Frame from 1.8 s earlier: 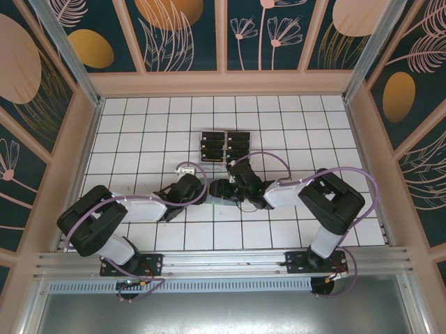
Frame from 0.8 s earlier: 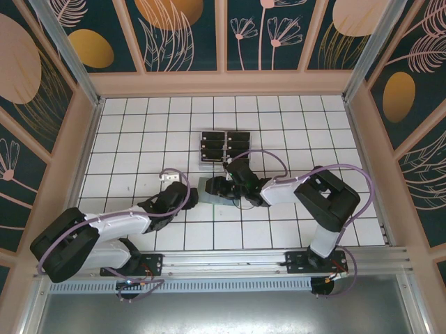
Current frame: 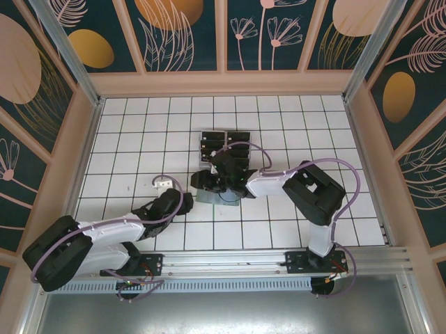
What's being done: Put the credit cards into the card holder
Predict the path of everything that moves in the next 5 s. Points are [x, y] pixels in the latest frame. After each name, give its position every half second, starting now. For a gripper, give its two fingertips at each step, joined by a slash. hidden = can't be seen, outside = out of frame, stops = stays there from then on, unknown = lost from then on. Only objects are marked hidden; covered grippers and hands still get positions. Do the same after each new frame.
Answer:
clear rack of black cards: [226, 150] [226, 150] [226, 150] [226, 150] [226, 150] [226, 150] [226, 150] [228, 150] [232, 149] [235, 148] [237, 146]
robot's left gripper: [170, 198]/[188, 196] [169, 199]/[186, 196] [178, 190]/[198, 188] [186, 179]/[209, 178] [166, 155]/[188, 147] [161, 156]/[181, 147] [161, 159]/[181, 151] stops
robot's right gripper: [192, 182]/[201, 184] [175, 173]/[184, 175] [202, 167]/[211, 168] [234, 156]/[245, 156] [206, 157]/[215, 150] [209, 166]/[215, 159] [208, 166]/[212, 161] [211, 163]/[212, 162] [213, 159]/[213, 159] [217, 156]/[217, 156] [219, 152]/[219, 151]

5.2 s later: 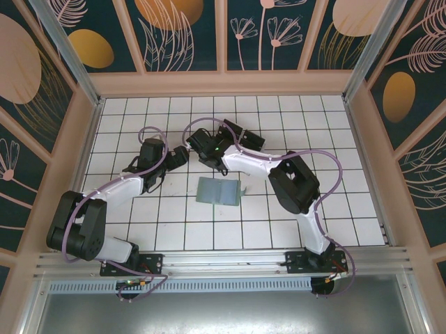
black credit card: hidden hidden hidden hidden [230, 186] [229, 186] [227, 185] [226, 185] [224, 187] [223, 188] [220, 190]
robot's left gripper: [164, 161]/[183, 152] [166, 165]/[185, 156] [176, 174]/[198, 171] [178, 183]/[201, 182] [179, 190]/[202, 189] [183, 183]/[206, 184] [179, 186]/[202, 188] stops
robot's right gripper: [215, 148]/[215, 148] [207, 153]/[207, 153] [225, 186]/[225, 186] [231, 187]/[232, 187] [231, 183]/[232, 183] [228, 184]/[228, 184] [234, 188]/[234, 188] [229, 184]/[230, 184] [229, 187]/[229, 187] [228, 188]/[228, 188] [225, 189]/[225, 189]

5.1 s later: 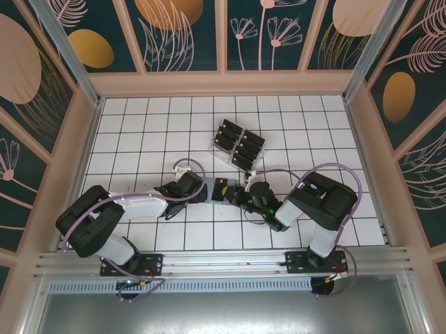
robot's right gripper: [224, 189]/[224, 190] [224, 189]/[224, 189] [226, 190]/[226, 190] [225, 190]/[225, 190] [225, 191]/[225, 191] [224, 192]/[224, 192] [221, 191]/[221, 191] [217, 190]/[219, 191] [216, 185]/[222, 190] [224, 184]/[232, 188] [227, 186]/[233, 188]

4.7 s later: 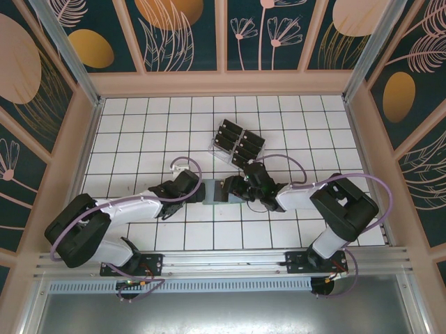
robot's right gripper: [225, 184]/[233, 188] [226, 185]/[231, 187] [225, 185]/[227, 186] [220, 185]/[222, 186] [223, 182]/[226, 184] [224, 187]/[228, 188] stops

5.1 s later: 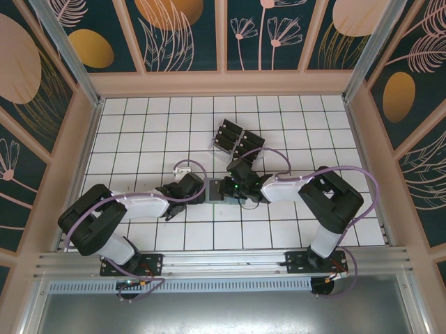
robot's right gripper: [222, 188]/[224, 189] [220, 189]/[223, 189] [218, 189]/[222, 189] [218, 182]/[223, 184] [219, 187]/[223, 188] [219, 190]/[223, 190] [218, 190]/[222, 191] [215, 189]/[219, 190] [226, 181]/[235, 182] [230, 184]/[241, 184] [225, 183]/[235, 184]

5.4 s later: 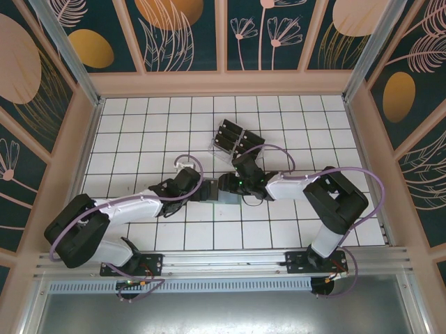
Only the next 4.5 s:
robot's left gripper: [182, 185]/[205, 186] [185, 189]/[207, 190] [194, 192]/[217, 195] [196, 190]/[219, 194] [193, 190]/[216, 194] [192, 191]/[215, 195] [191, 191]/[214, 195] [191, 190]/[214, 194] [177, 184]/[202, 183] [176, 188]/[201, 187]
robot's right gripper: [221, 184]/[230, 186] [219, 182]/[228, 186] [220, 182]/[227, 186] [220, 181]/[227, 186] [220, 181]/[227, 186] [223, 178]/[231, 183] [224, 183]/[232, 188] [218, 178]/[226, 182] [204, 175]/[212, 178] [210, 158]/[219, 161]

